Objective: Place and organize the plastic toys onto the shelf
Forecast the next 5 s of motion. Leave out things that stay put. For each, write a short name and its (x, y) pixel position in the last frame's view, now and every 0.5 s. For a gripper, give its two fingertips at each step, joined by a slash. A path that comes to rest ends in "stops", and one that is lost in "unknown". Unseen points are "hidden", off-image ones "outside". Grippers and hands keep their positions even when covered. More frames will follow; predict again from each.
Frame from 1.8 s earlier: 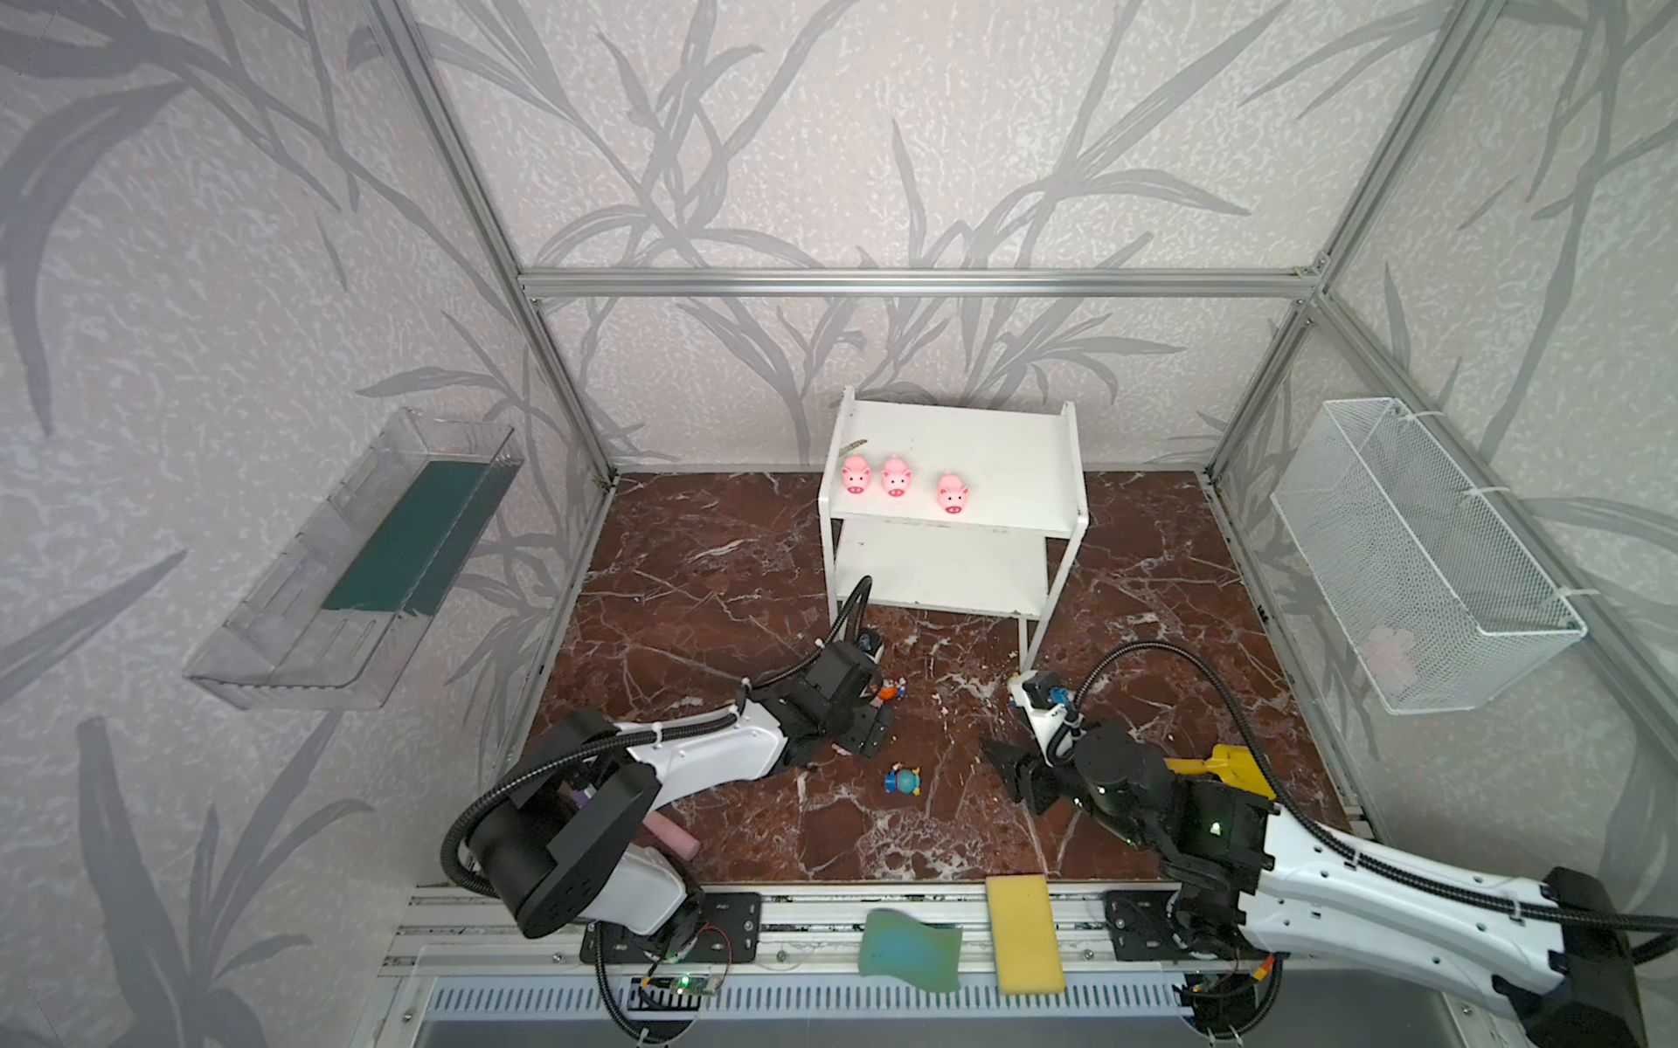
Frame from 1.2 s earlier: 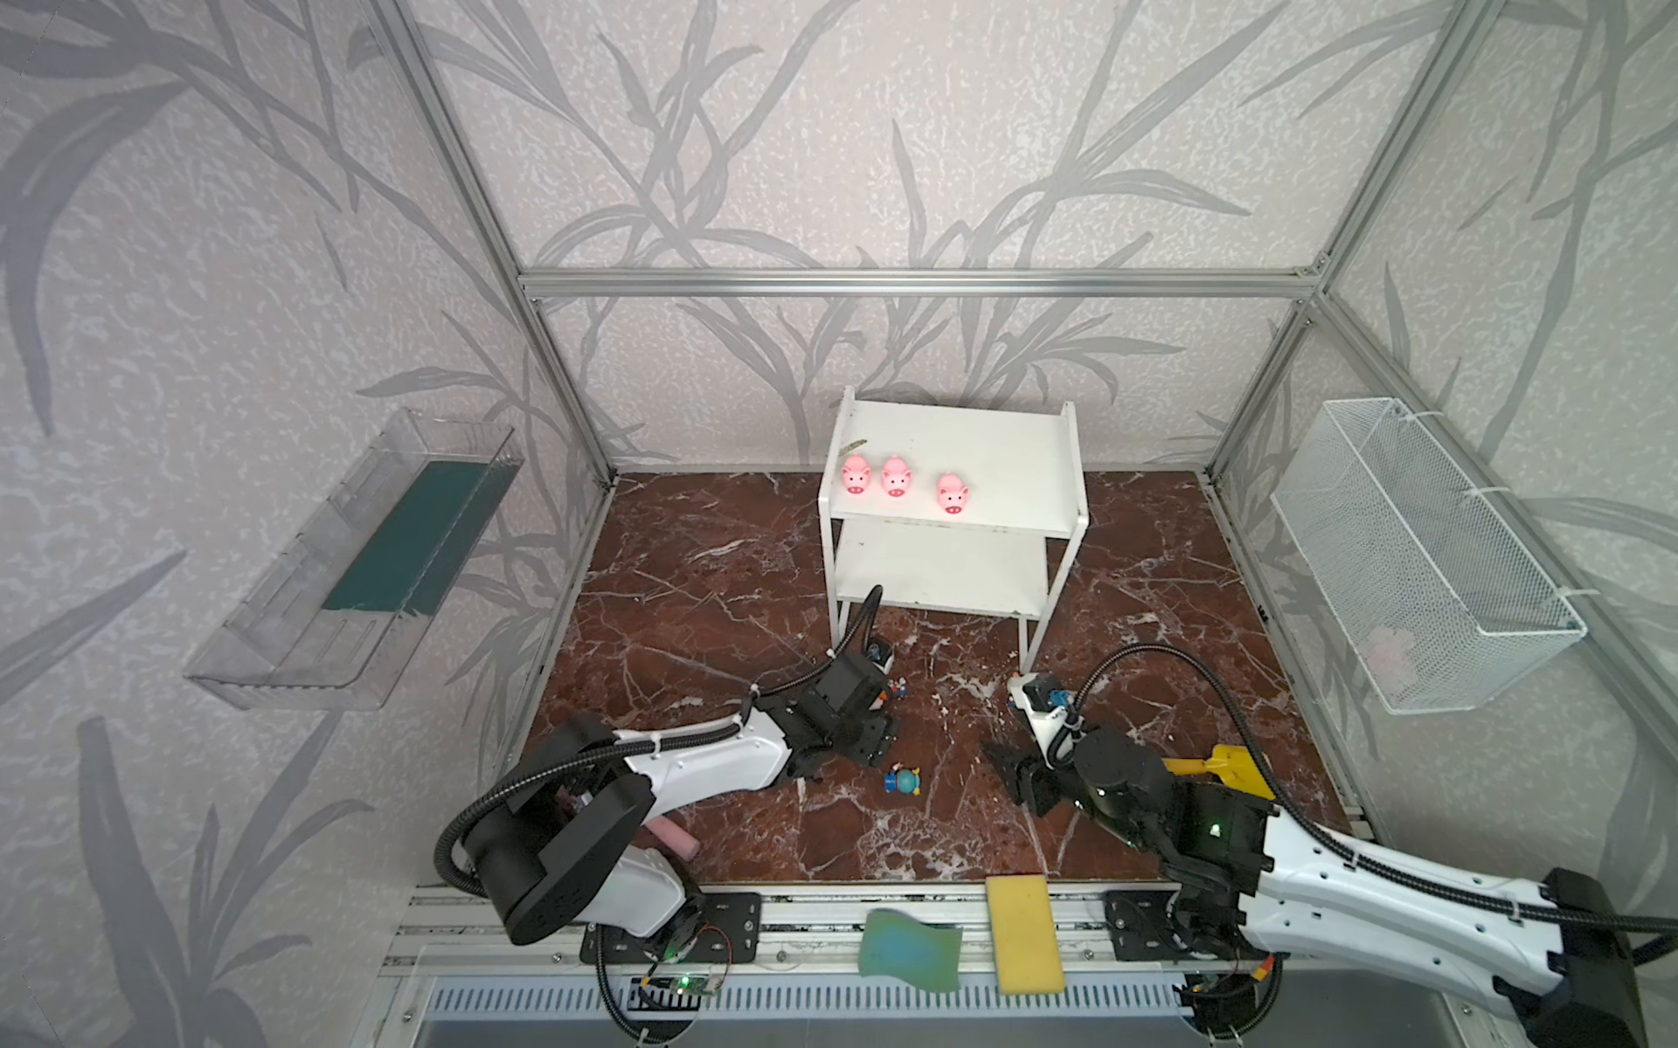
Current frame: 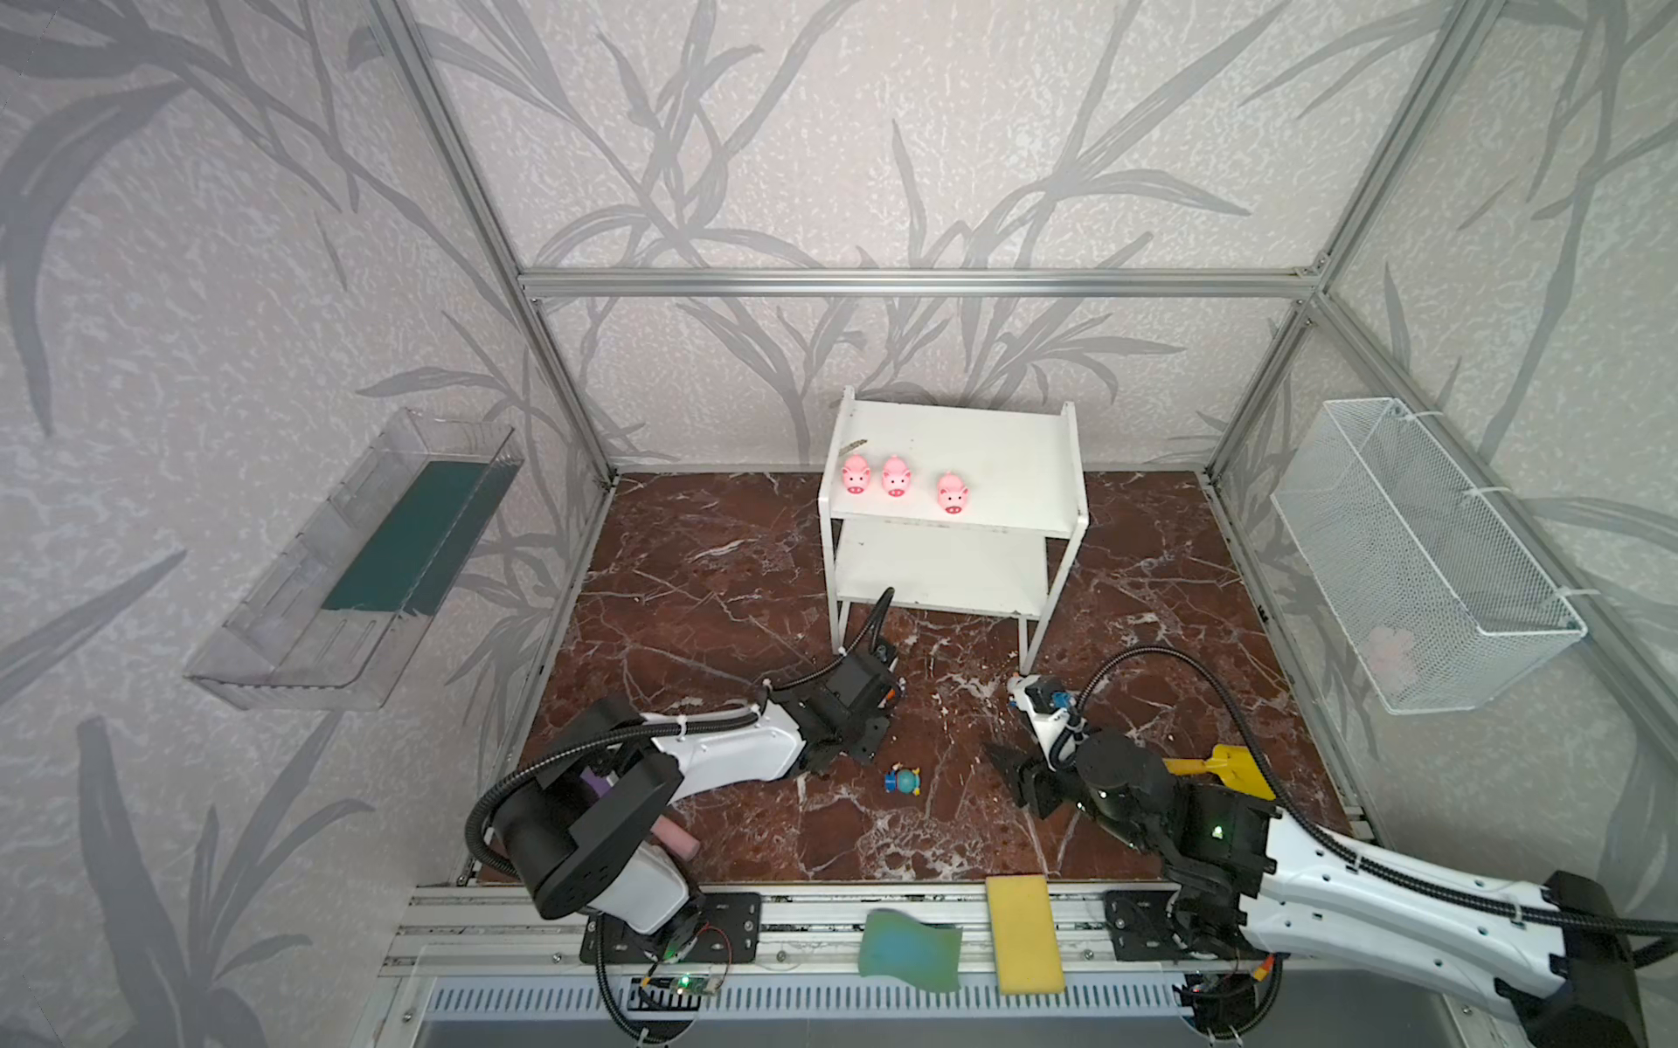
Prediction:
robot's left gripper: (856, 708)/(881, 723) (876, 717)/(899, 734) (853, 700)/(893, 725) (860, 704)/(888, 720) (889, 721)/(901, 729) (947, 726)/(962, 734) (946, 727)/(983, 742) (898, 696)/(950, 719) (808, 689)/(869, 727) (792, 696)/(852, 736) (794, 696)/(853, 738)
robot's right gripper: (985, 744)/(1018, 718) (993, 749)/(1026, 724) (994, 752)/(1027, 727) (984, 762)/(1024, 731) (989, 758)/(1030, 731) (1011, 760)/(1056, 741) (1018, 771)/(1064, 754) (991, 784)/(1035, 770) (937, 761)/(979, 752) (945, 747)/(972, 742) (951, 741)/(967, 737)

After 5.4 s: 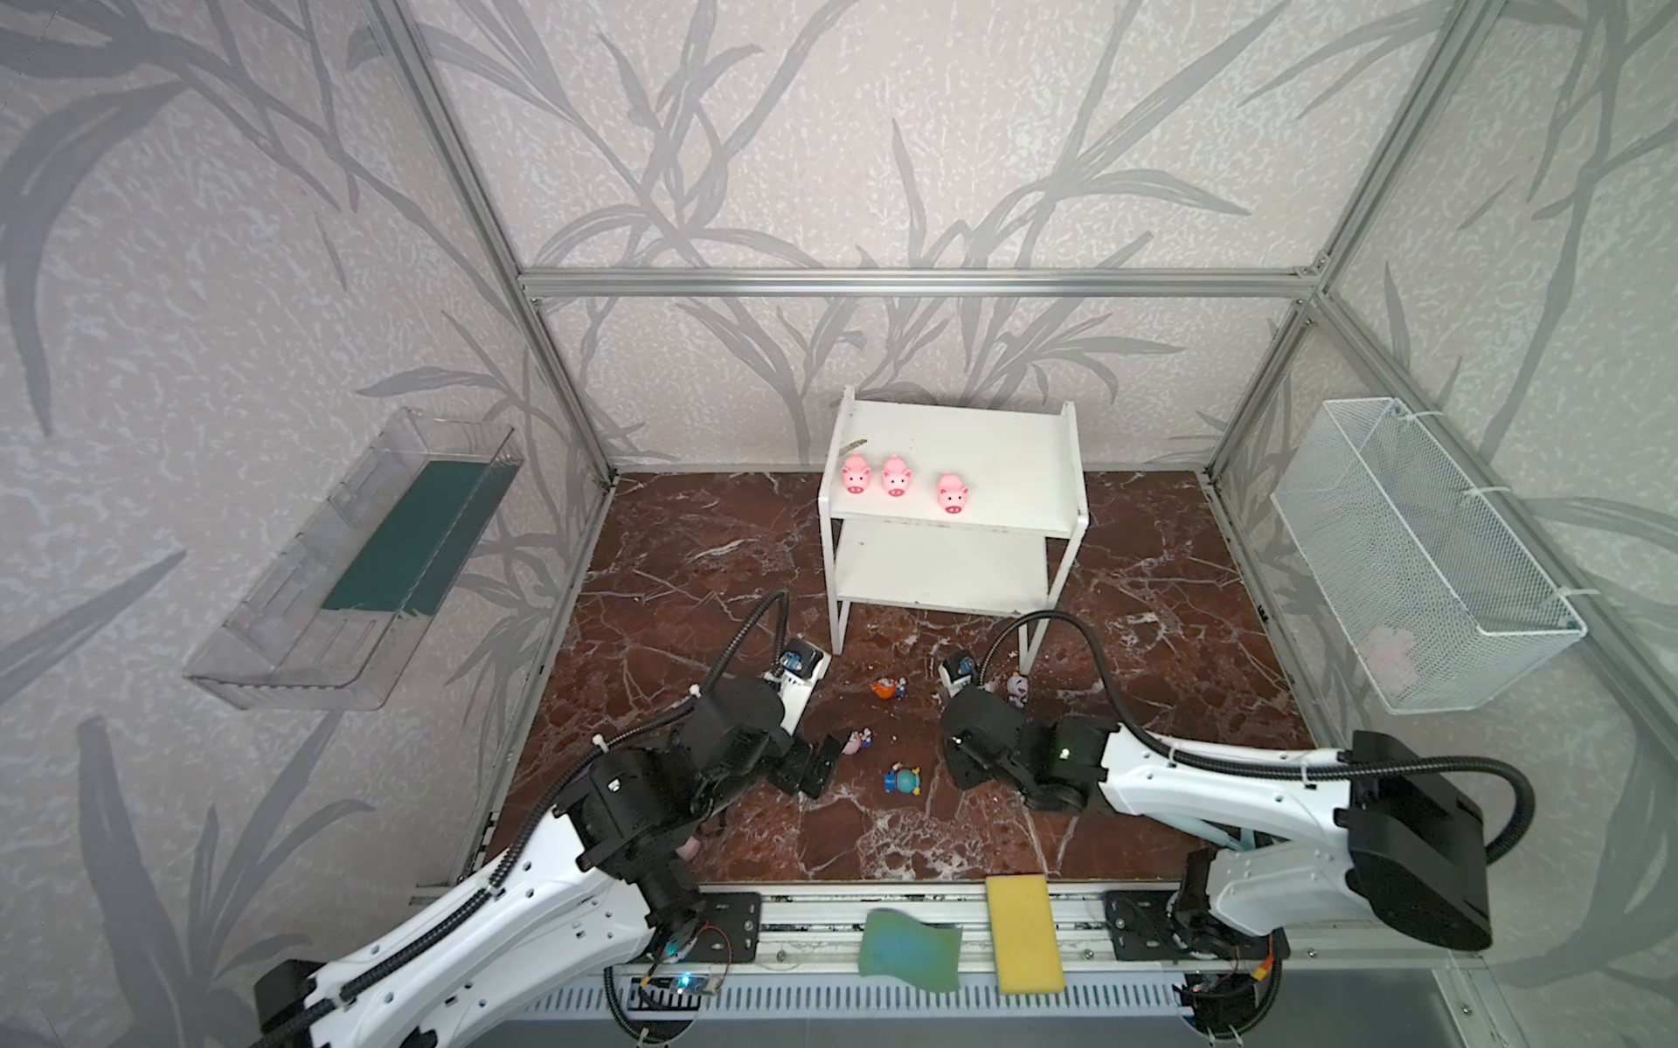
pink pig toy: hidden (962, 694) (984, 609) (1007, 519) (1002, 508) stops
robot's left gripper: (791, 692)/(850, 733) (796, 668)/(855, 714) (808, 644)/(867, 695) (799, 634)/(858, 682) (794, 636)/(853, 682) (792, 637)/(851, 682) (794, 639)/(852, 682) (788, 675)/(848, 710) (782, 684)/(844, 714) (783, 700)/(844, 725) (792, 702)/(851, 733)
robot's right gripper: (948, 735)/(961, 729) (957, 722)/(968, 711) (1007, 590)/(1020, 582) (998, 540)/(1011, 533) (1000, 519)/(1014, 511) (990, 522)/(1010, 511) (992, 534)/(1024, 512) (955, 733)/(974, 690) (911, 801)/(928, 769) (896, 799)/(911, 774) (900, 798)/(908, 783)

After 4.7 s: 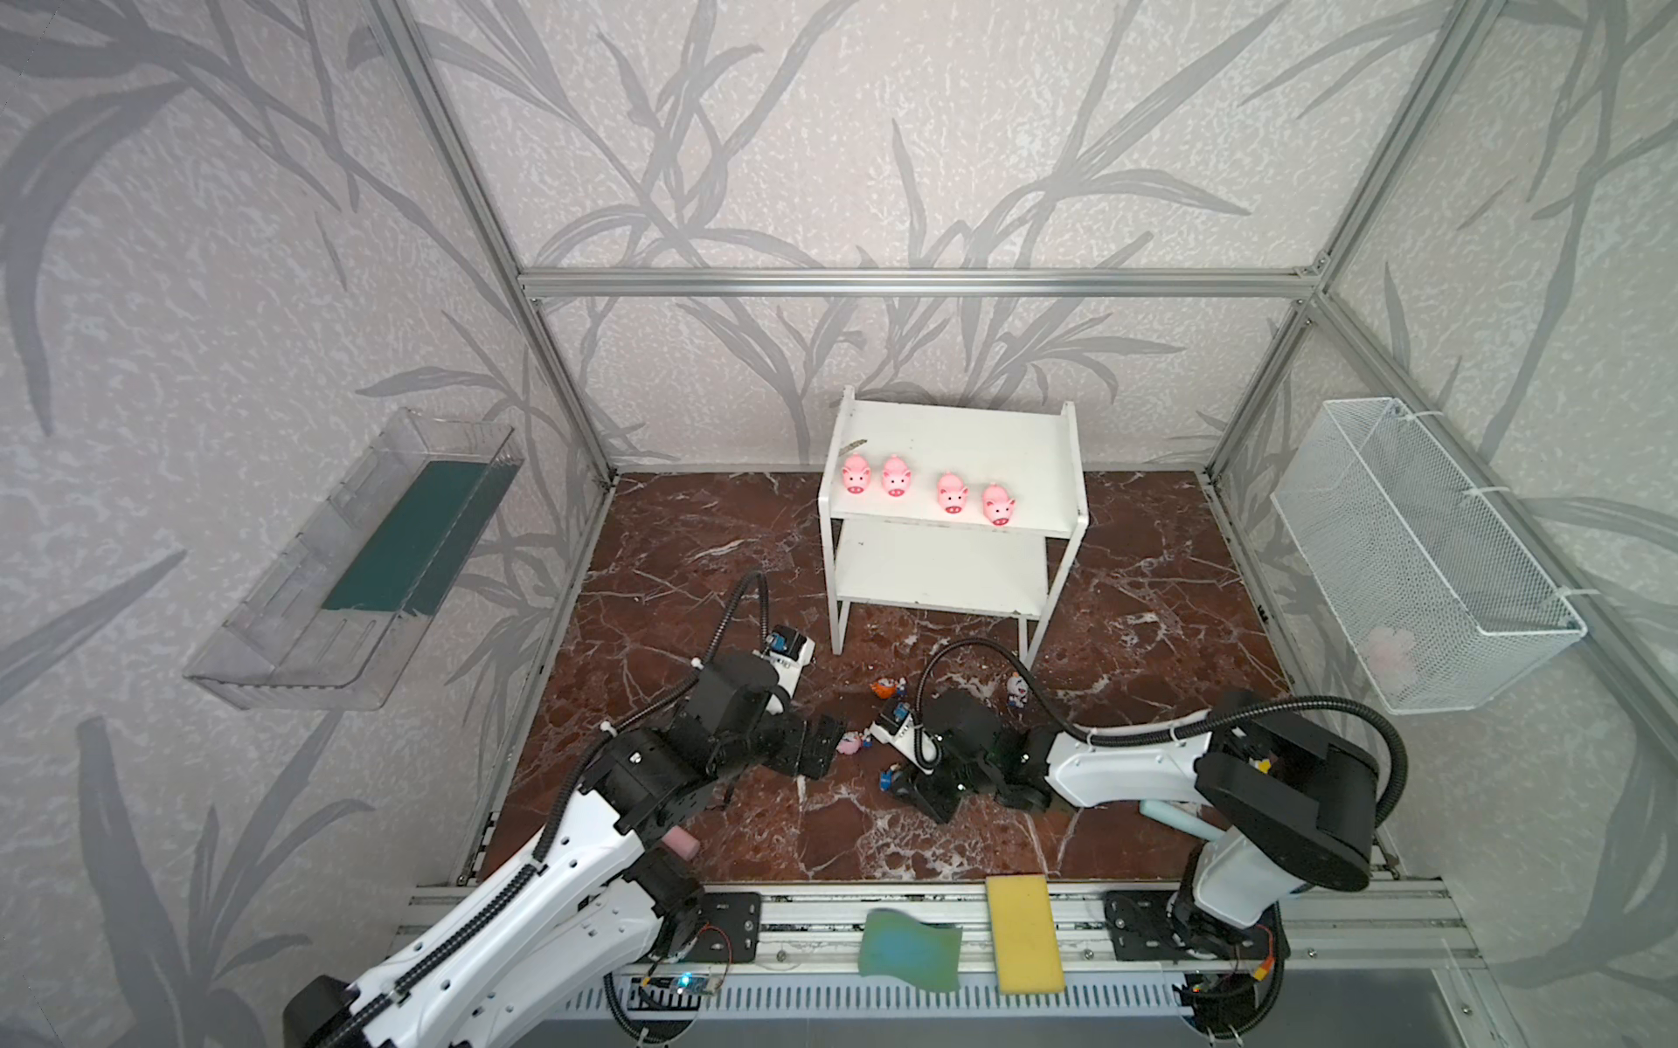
blue figurine: (897, 781) (923, 778) (947, 776) (949, 776) (941, 781) (938, 784) (936, 792) stops
robot's left gripper: (783, 700)/(845, 725) (816, 708)/(866, 755) (876, 745)/(902, 825) (917, 748)/(932, 826) (923, 756)/(934, 810) (925, 769)/(930, 794) (926, 770)/(930, 788) (921, 789)/(926, 804) (929, 806)/(935, 820) (934, 812)/(939, 825) (938, 819)/(942, 832)
robot's right gripper: (890, 794)/(899, 778) (918, 789)/(927, 775) (944, 788)/(954, 780) (932, 781)/(940, 776) (924, 782)/(932, 779) (926, 785)/(934, 782) (928, 783)/(936, 781) (955, 775)/(970, 766) (966, 816)/(972, 774) (938, 849)/(936, 792) (928, 824)/(927, 790)

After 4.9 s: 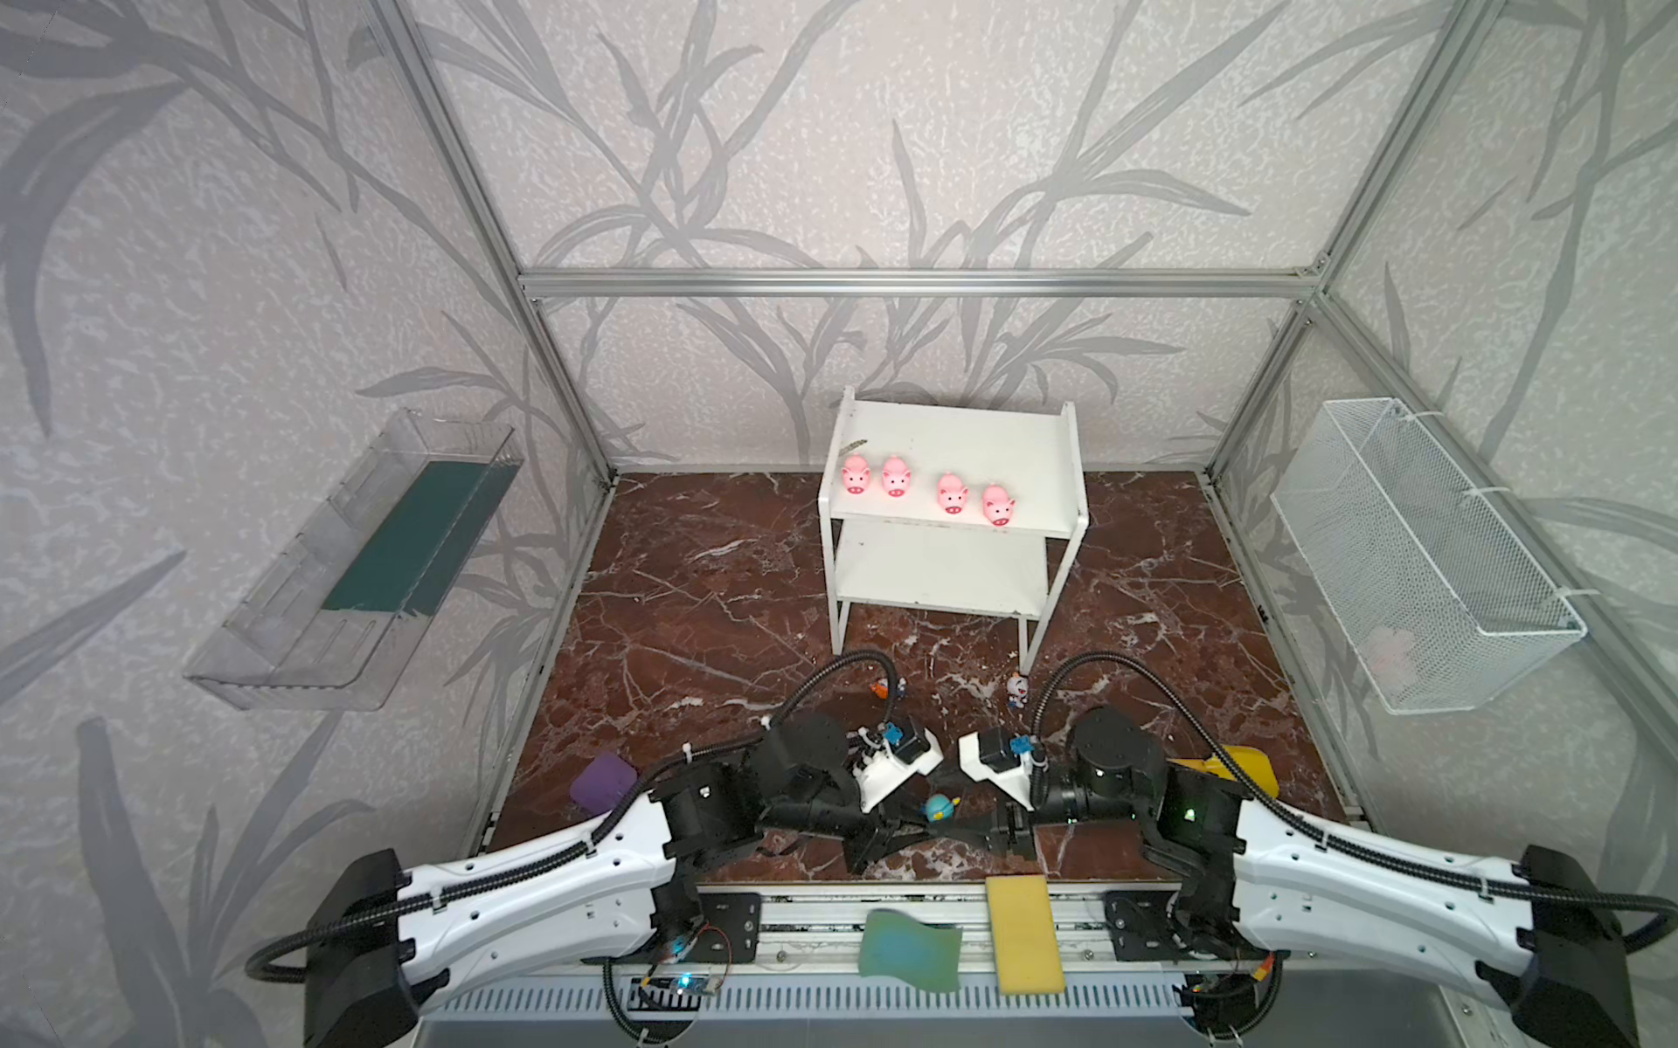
blue figurine: (939, 810) (936, 788) (902, 722) (868, 660) hidden hidden hidden hidden hidden (1012, 621) (1012, 621)
orange figurine: (886, 689) (886, 689) hidden hidden hidden (886, 689) (885, 693) (882, 700) (880, 711) (879, 728) (878, 731)
robot's left gripper: (938, 819)/(942, 832) (928, 796)/(941, 830) (831, 718)/(880, 780) (781, 691)/(841, 744) (772, 686)/(834, 737) (772, 685)/(834, 736) (774, 683)/(835, 734) (775, 683)/(836, 734) (775, 684)/(836, 734) (777, 685)/(837, 735) (840, 697)/(895, 742)
robot's right gripper: (929, 829)/(928, 785) (928, 810)/(928, 785) (893, 733)/(902, 714) (848, 655)/(862, 640) (846, 621)/(860, 608) (855, 589)/(869, 578) (848, 582)/(865, 569) (843, 586)/(866, 568) (843, 586)/(870, 565) (858, 660)/(890, 623) (975, 716)/(1018, 682)

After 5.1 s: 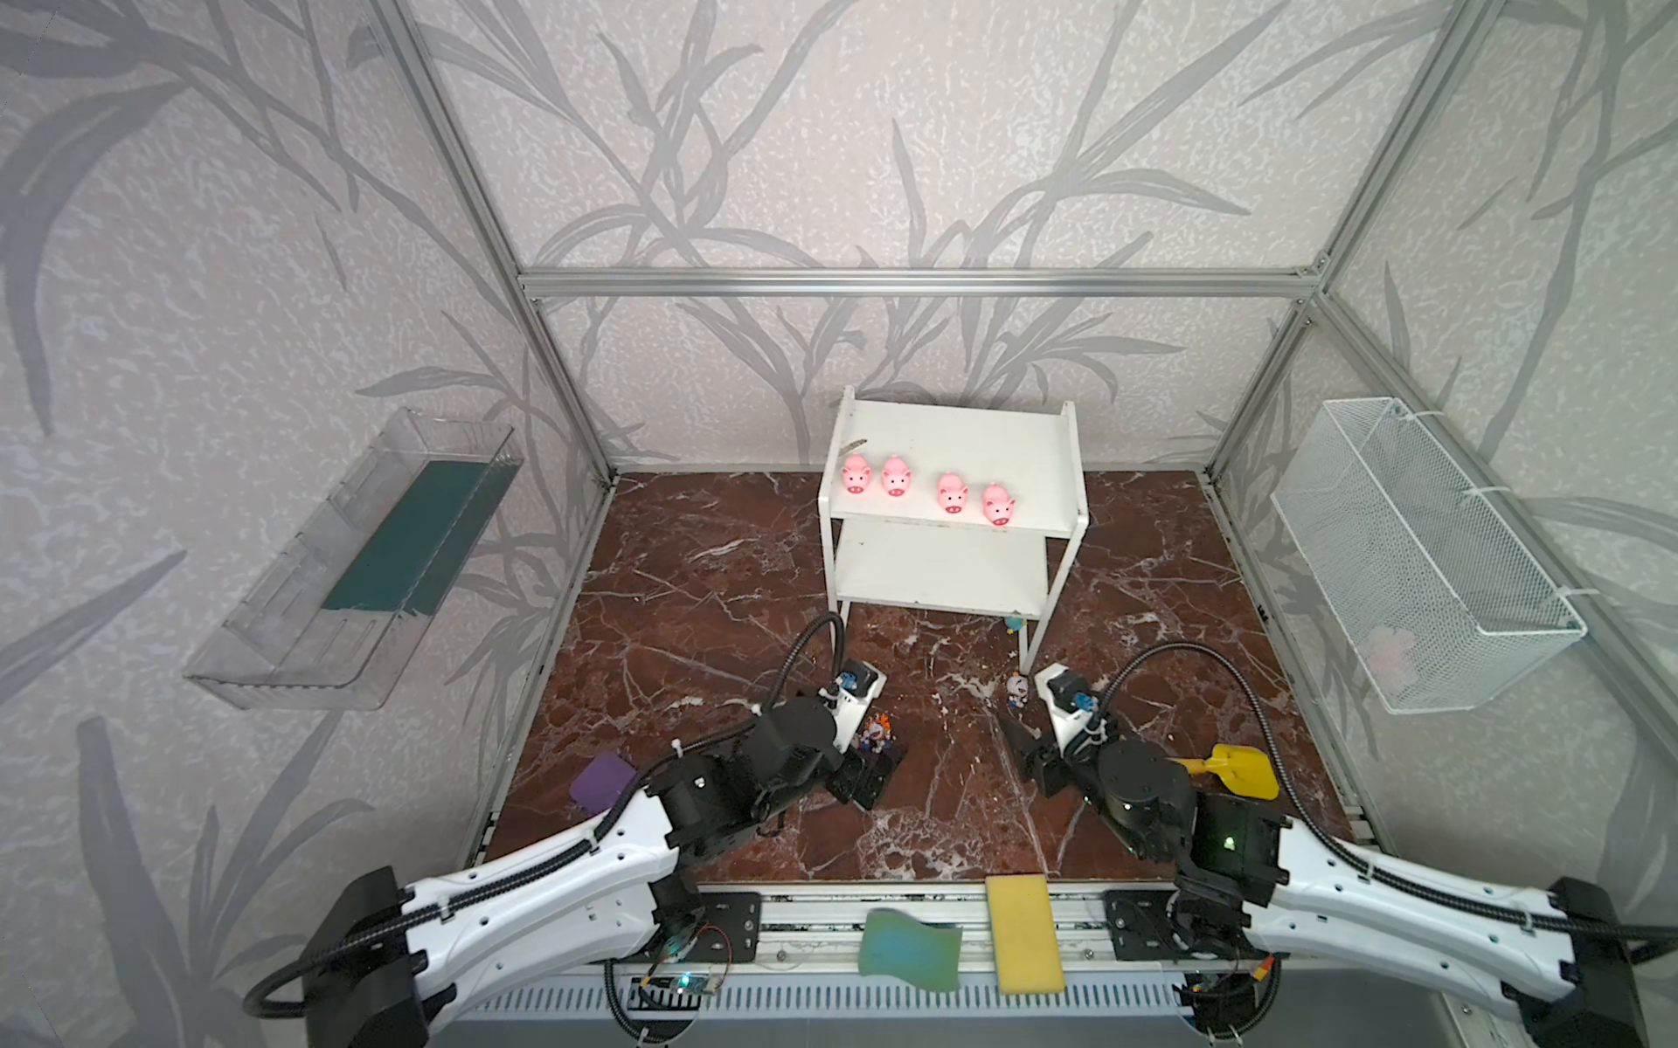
robot's left gripper: (853, 704)/(908, 749) (864, 692)/(920, 737) (832, 691)/(891, 733) (827, 689)/(887, 730) (824, 687)/(885, 728) (821, 686)/(882, 726) (820, 686)/(881, 725) (818, 686)/(879, 726) (820, 686)/(881, 726) (820, 687)/(881, 726) (811, 713)/(873, 742)
robot's right gripper: (1000, 709)/(1045, 682) (1095, 652)/(1130, 663) (1034, 591)/(1051, 600) (1011, 603)/(1028, 609) (1003, 618)/(1021, 624) (997, 611)/(1015, 616) (991, 611)/(1005, 614) (996, 613)/(1008, 615) (1038, 613)/(1050, 616) (1056, 690)/(1071, 692) (998, 738)/(1028, 727)

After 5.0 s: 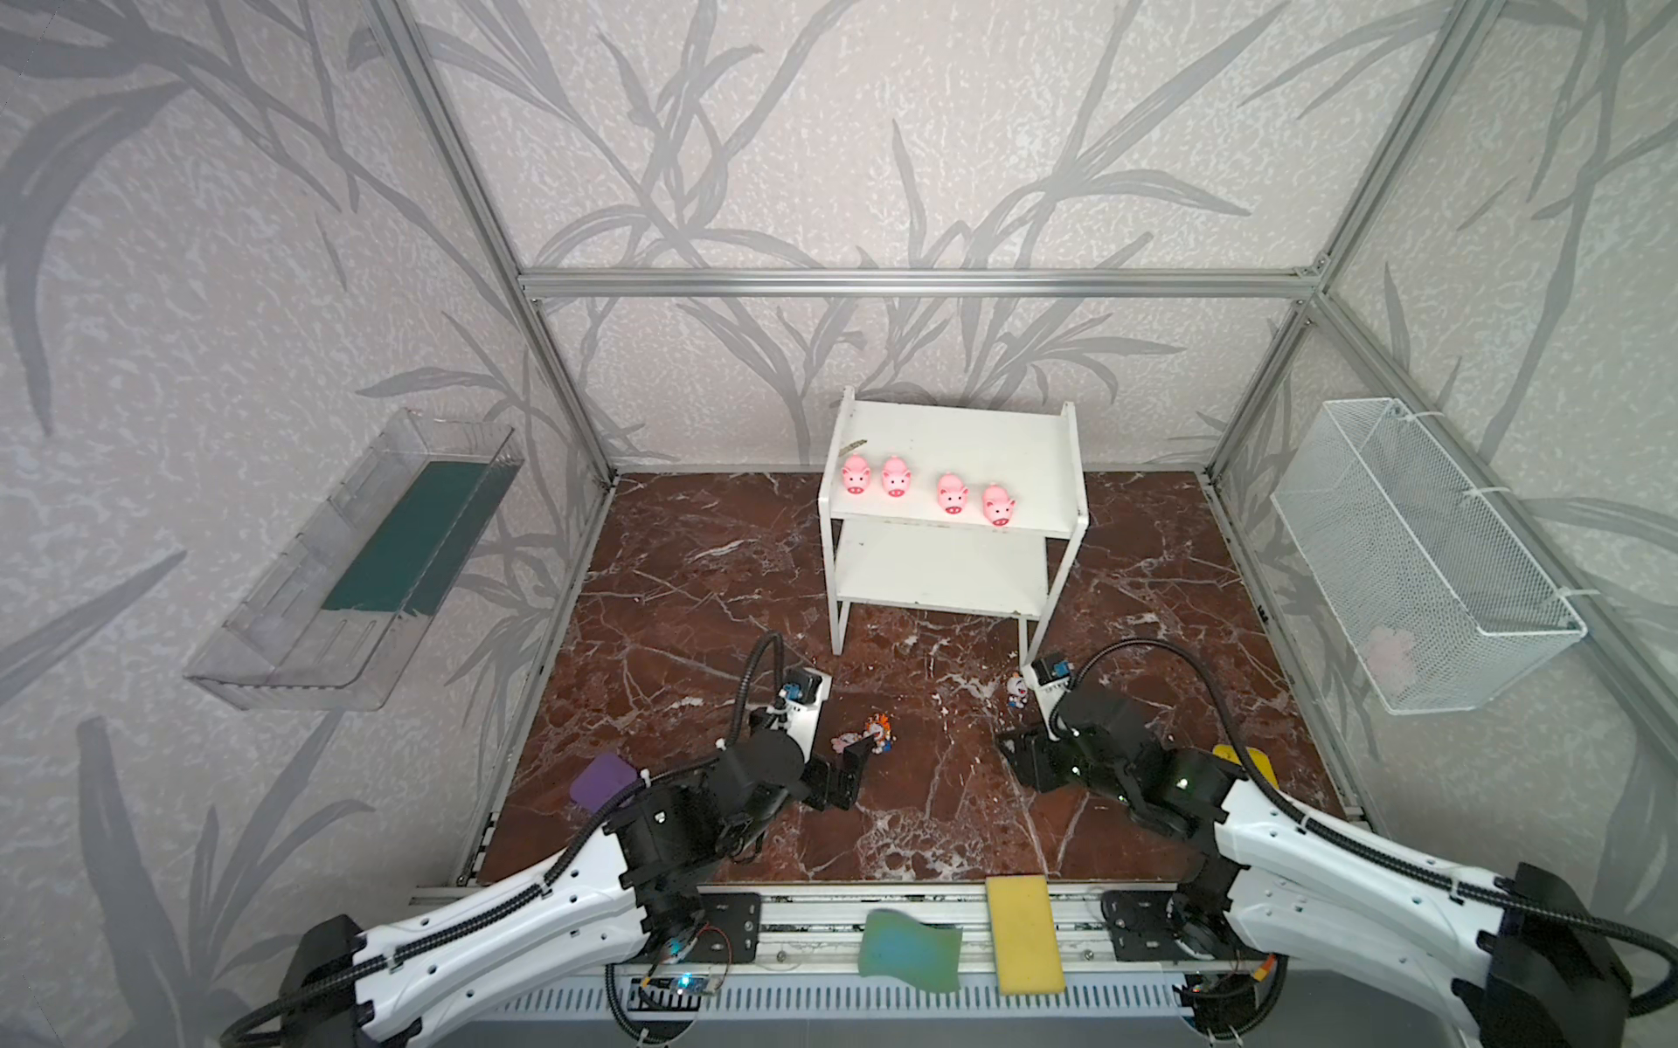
orange figurine: (878, 731) (878, 731) (879, 731) (891, 737) (909, 748) (911, 750) (914, 751) (923, 735) (930, 713) stops
robot's left gripper: (811, 713)/(873, 742) (791, 719)/(855, 738) (775, 718)/(840, 735) (775, 717)/(840, 735) (796, 717)/(859, 739) (799, 715)/(862, 738) (804, 715)/(866, 740) (857, 725)/(905, 752) (905, 725)/(933, 742) (927, 716)/(944, 726) (931, 713)/(950, 724)
robot's right gripper: (998, 738)/(1028, 727) (899, 762)/(932, 738) (871, 750)/(899, 731) (877, 737)/(891, 728) (906, 759)/(927, 742) (910, 772)/(930, 755) (913, 773)/(922, 764) (924, 752)/(934, 744) (929, 735)/(938, 726) stops

